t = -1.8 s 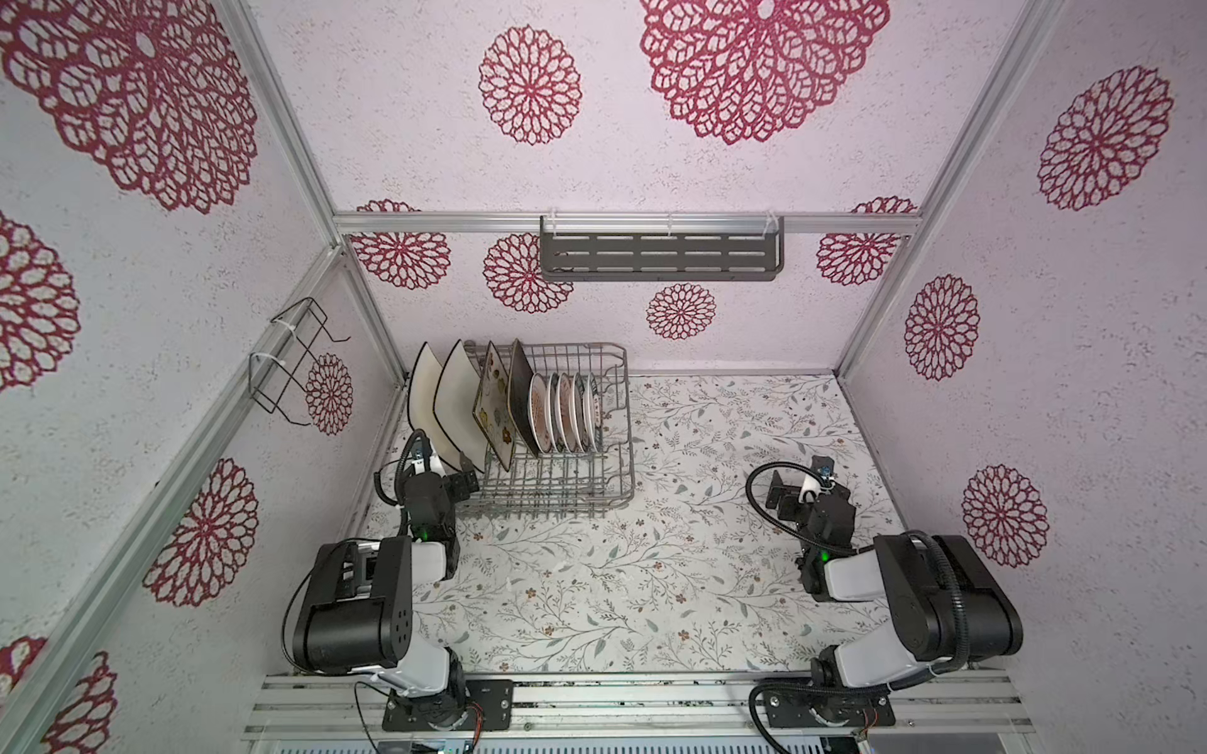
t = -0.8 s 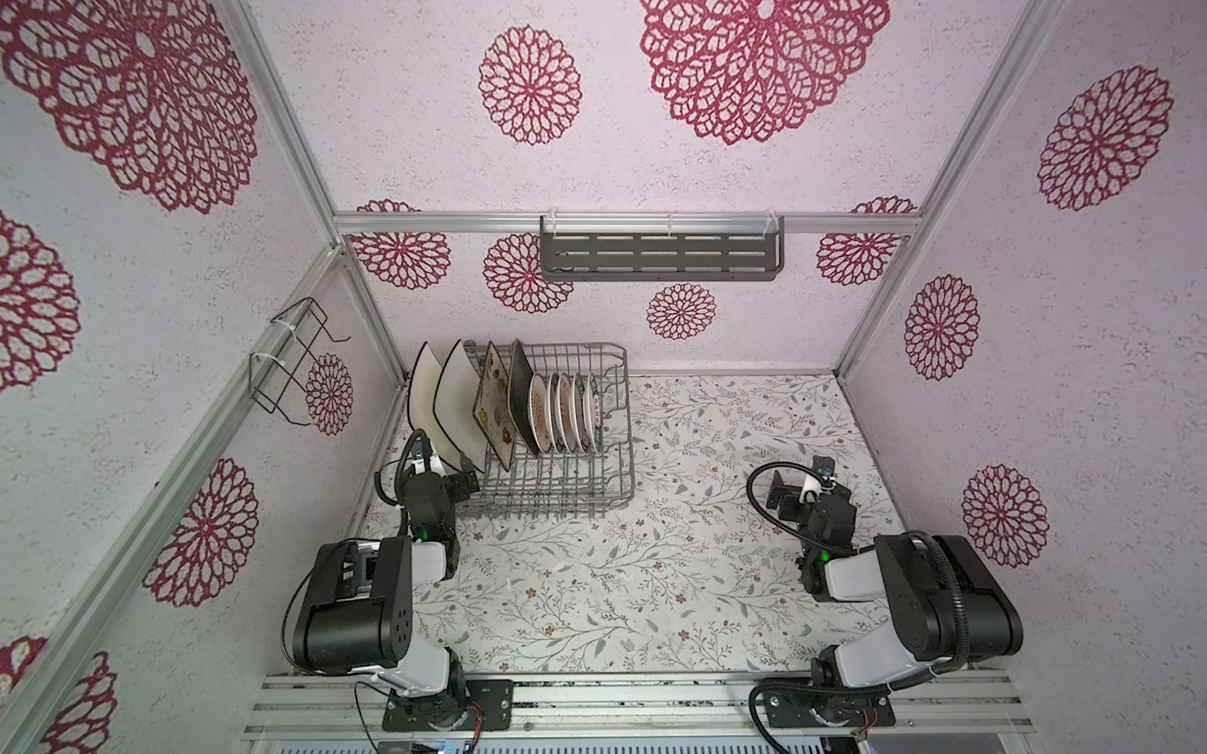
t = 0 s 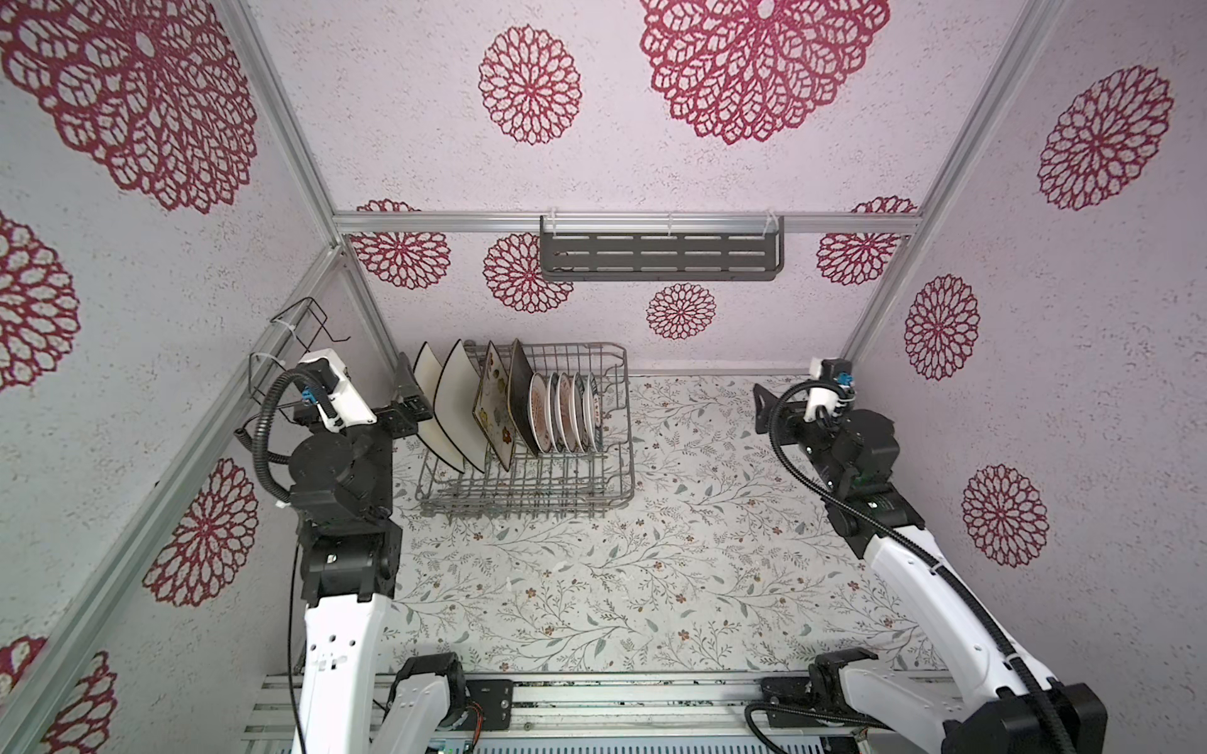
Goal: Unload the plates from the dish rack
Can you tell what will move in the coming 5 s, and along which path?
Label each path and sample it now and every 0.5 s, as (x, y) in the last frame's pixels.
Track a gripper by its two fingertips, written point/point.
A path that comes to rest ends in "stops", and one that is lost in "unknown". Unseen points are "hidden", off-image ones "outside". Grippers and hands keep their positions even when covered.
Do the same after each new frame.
white plate with green lettered rim: (592, 413) (592, 413) (592, 413) (592, 412) (592, 411) (593, 410) (595, 405) (602, 414) (616, 447) (630, 479) (629, 532)
robot's left gripper: (335, 374)/(403, 358) (398, 484)/(465, 493) (429, 532)/(489, 554) (436, 538)/(495, 566) stops
robot's right gripper: (753, 388)/(803, 383) (617, 389)/(652, 372) (577, 411)/(605, 398) (577, 412)/(593, 406) (582, 415)/(589, 412) (584, 411)/(588, 410) (585, 410)/(588, 409) (590, 393)/(593, 392) (605, 391)/(608, 389) (623, 507)/(626, 502) (638, 598)/(638, 593)

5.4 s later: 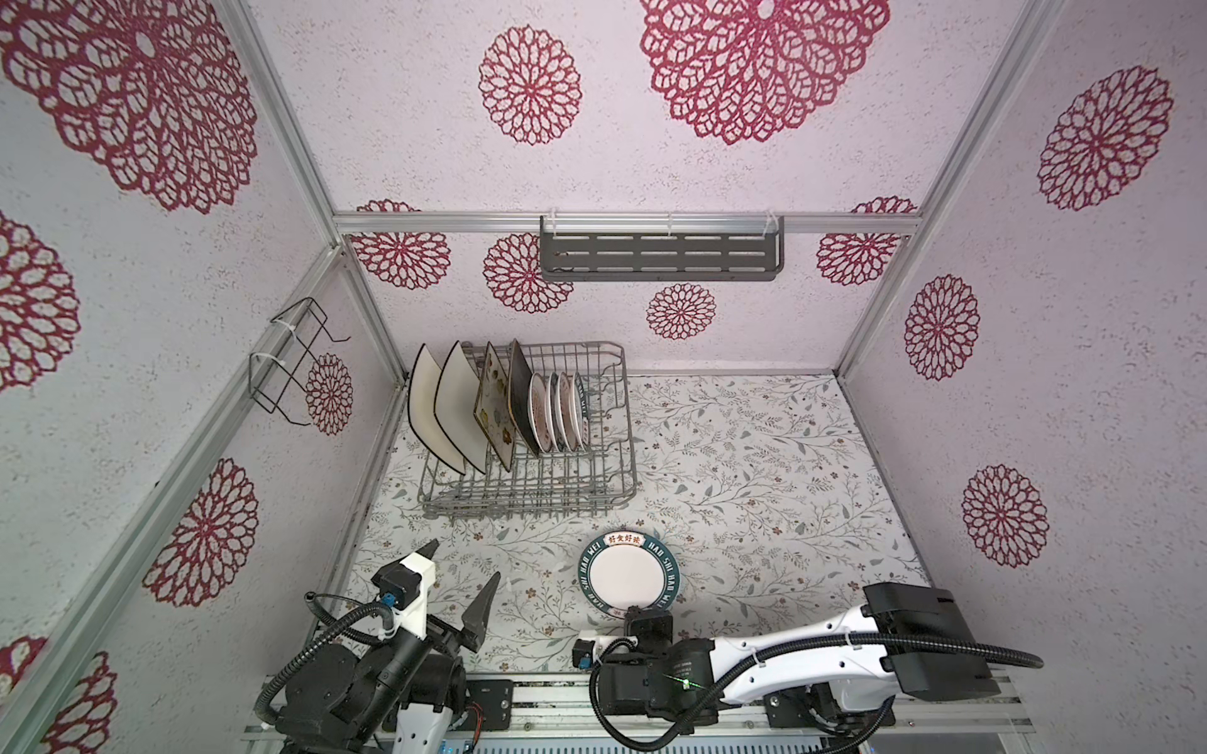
robot's right gripper: (633, 613)/(633, 609) (624, 616)/(624, 612) (620, 620)/(619, 611) (620, 637)/(618, 614) (605, 580)/(615, 549) (590, 465)/(618, 447) (573, 435)/(599, 424) (567, 421)/(586, 414) (573, 417)/(580, 415) (580, 417)/(583, 416) (583, 415)/(586, 415)

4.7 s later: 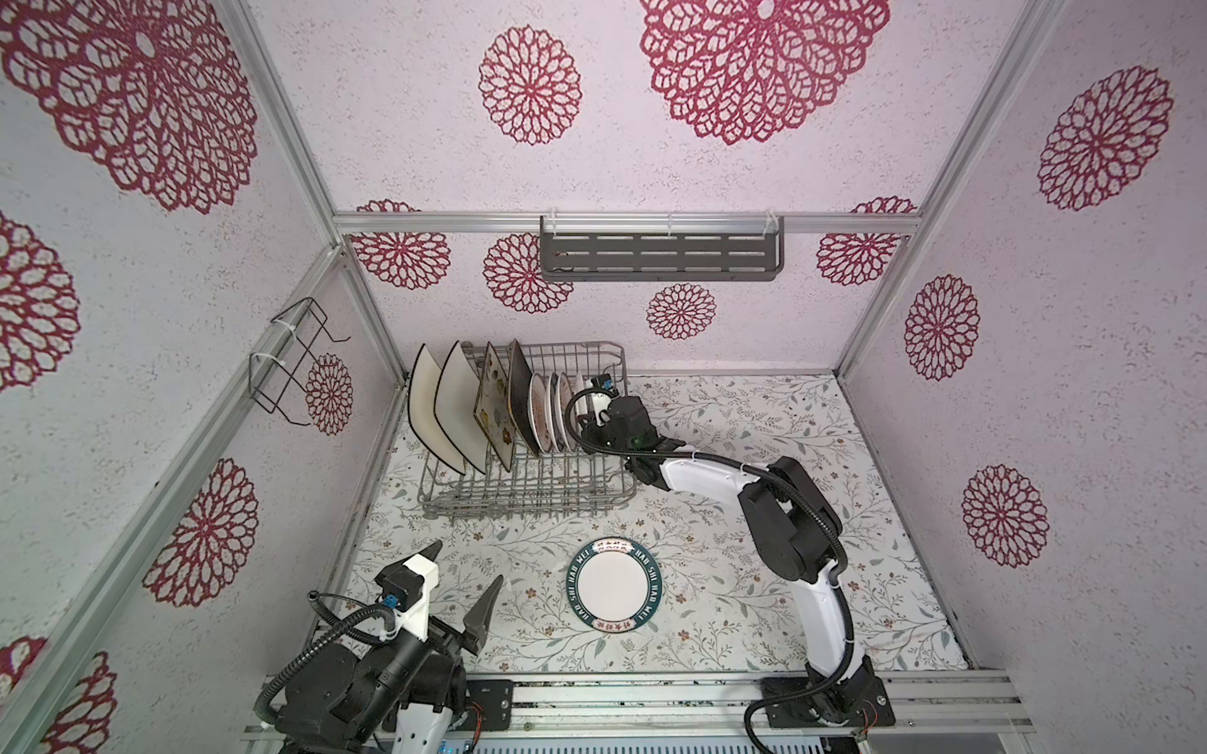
white plate with green lettered rim: (581, 413) (589, 397) (601, 389) (628, 412) (655, 436) (654, 500) (628, 569) (617, 588) stops
robot's left gripper: (446, 542)/(502, 575) (447, 542)/(503, 576) (446, 542)/(503, 576) (446, 542)/(502, 575) (447, 541)/(503, 574) (440, 540)/(498, 569) (427, 537)/(487, 557) (397, 534)/(461, 538) stops
robot's right gripper: (581, 416)/(584, 415) (584, 410)/(587, 409) (597, 385)/(600, 383) (645, 375)/(648, 373) (665, 440)/(669, 437) (651, 532)/(653, 527) (633, 608)/(633, 603) (626, 630)/(626, 626) (628, 636)/(627, 632) (624, 630)/(623, 626) (621, 632)/(620, 625)

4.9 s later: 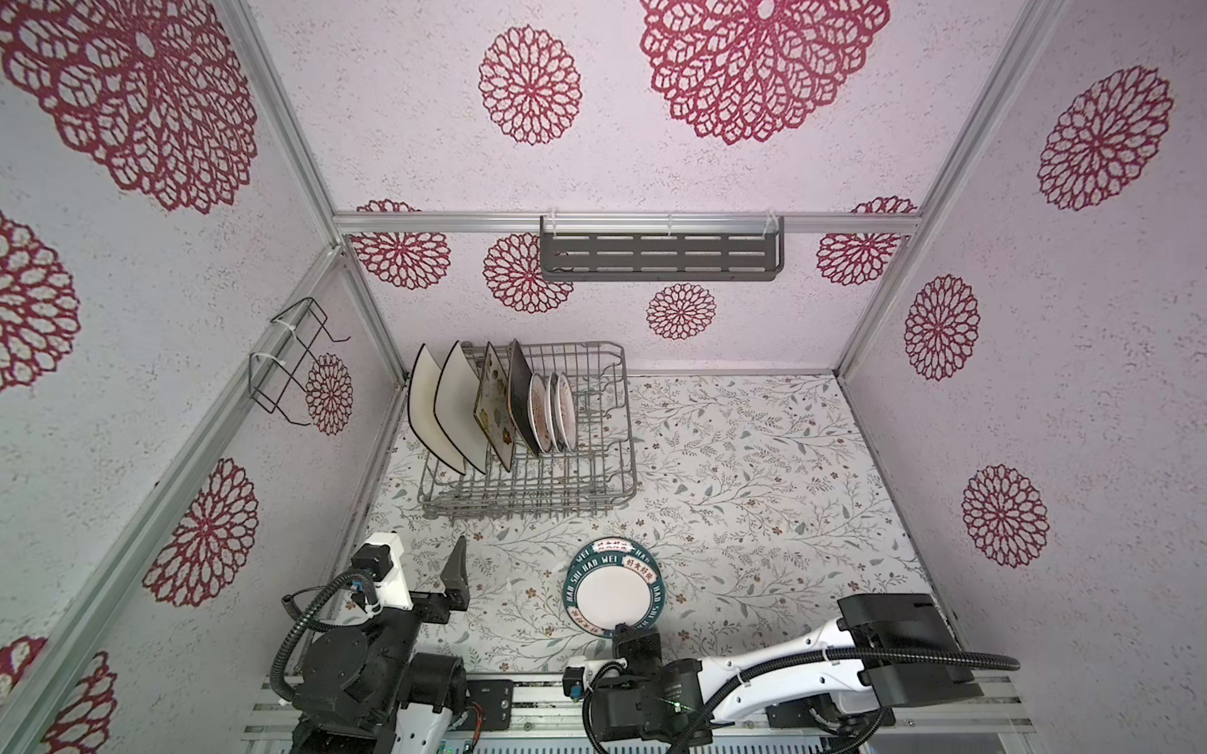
robot's right gripper: (621, 631)/(621, 625) (622, 631)/(621, 621) (625, 631)/(625, 613) (626, 632)/(626, 608) (626, 636)/(629, 605) (628, 636)/(632, 601) (629, 642)/(634, 600) (591, 581)/(618, 528) (569, 446)/(607, 424) (557, 423)/(590, 410) (556, 421)/(586, 412)

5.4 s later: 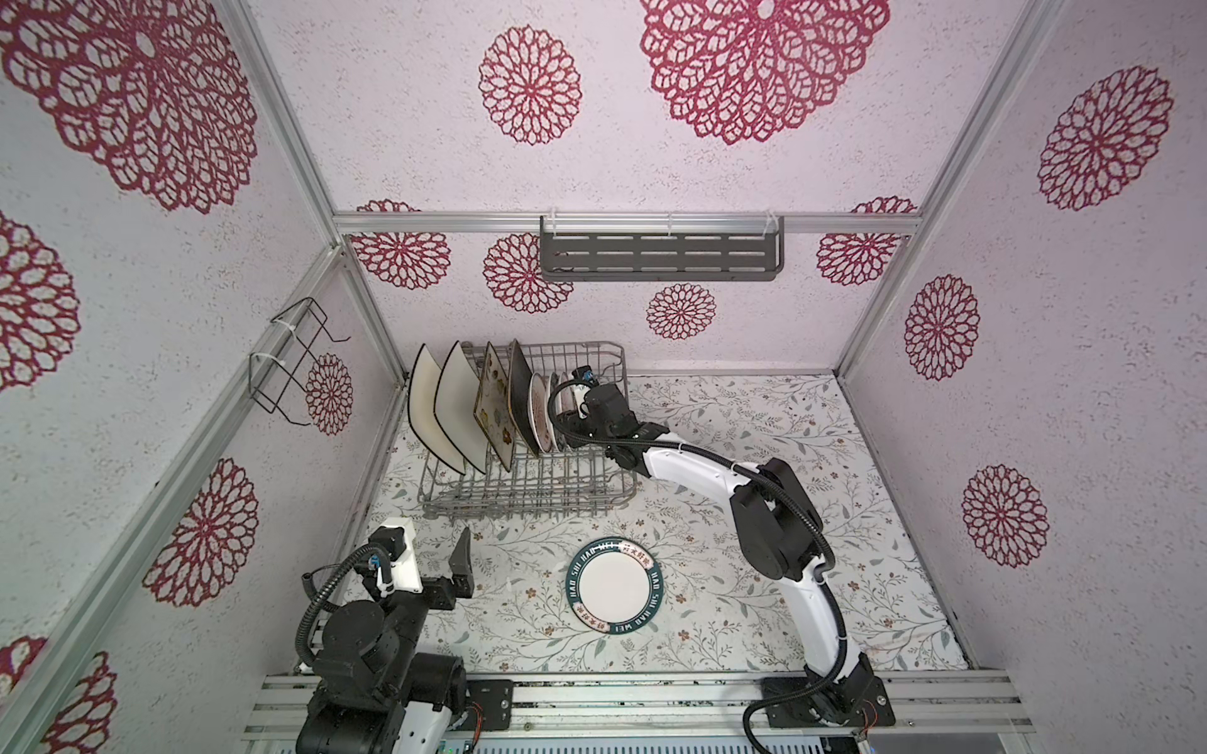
white plate with orange sunburst: (566, 413) (570, 410) (572, 409) (573, 409) (578, 404) (591, 391) (618, 384) (662, 424) (681, 486) (663, 535) (633, 574)
robot's right gripper: (559, 416)/(580, 410) (562, 414)/(575, 410) (568, 413)/(575, 412) (570, 413)/(574, 412) (573, 411)/(577, 410) (585, 395)/(589, 394) (614, 384)/(618, 382) (663, 429)/(667, 427) (692, 510)/(696, 507) (657, 561)/(659, 555) (626, 608)/(626, 602)

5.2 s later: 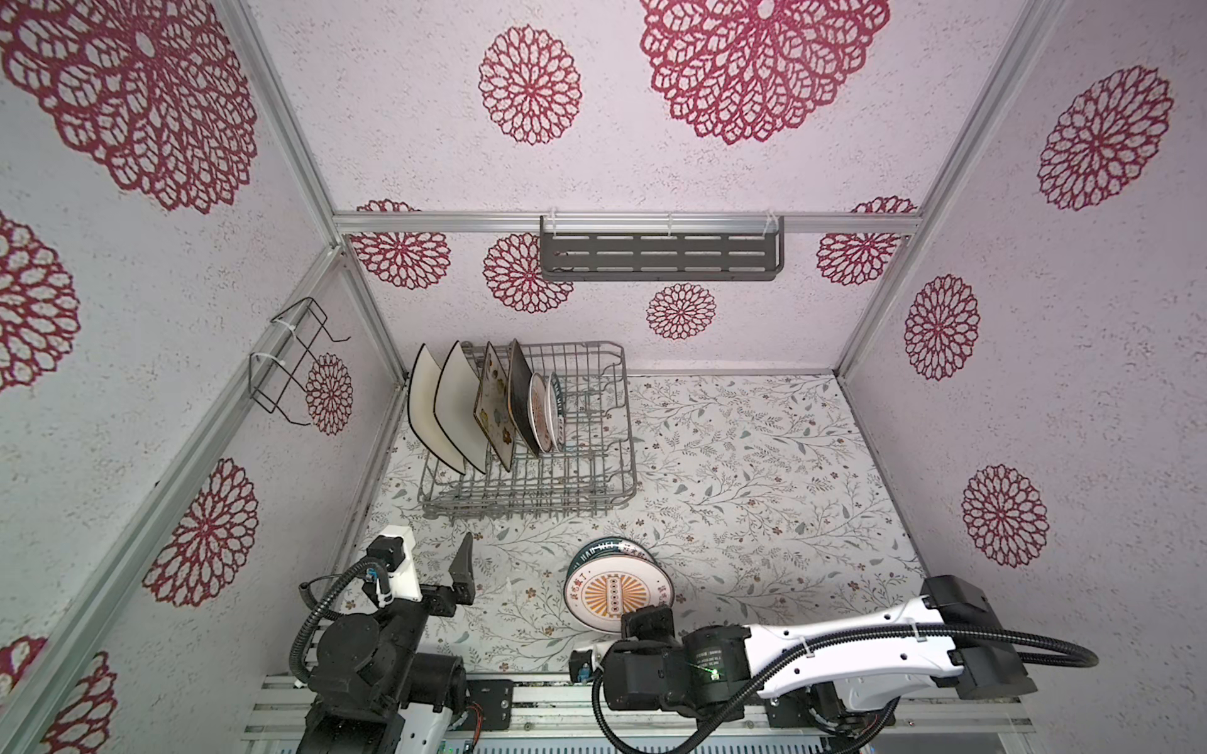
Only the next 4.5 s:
robot's right gripper: (627, 622)/(626, 617) (623, 622)/(622, 617) (623, 628)/(622, 623) (623, 626)/(622, 620) (629, 631)/(627, 614) (630, 635)/(628, 612) (634, 636)/(633, 612) (637, 636)/(636, 608) (632, 652)/(633, 595) (589, 556)/(616, 506)

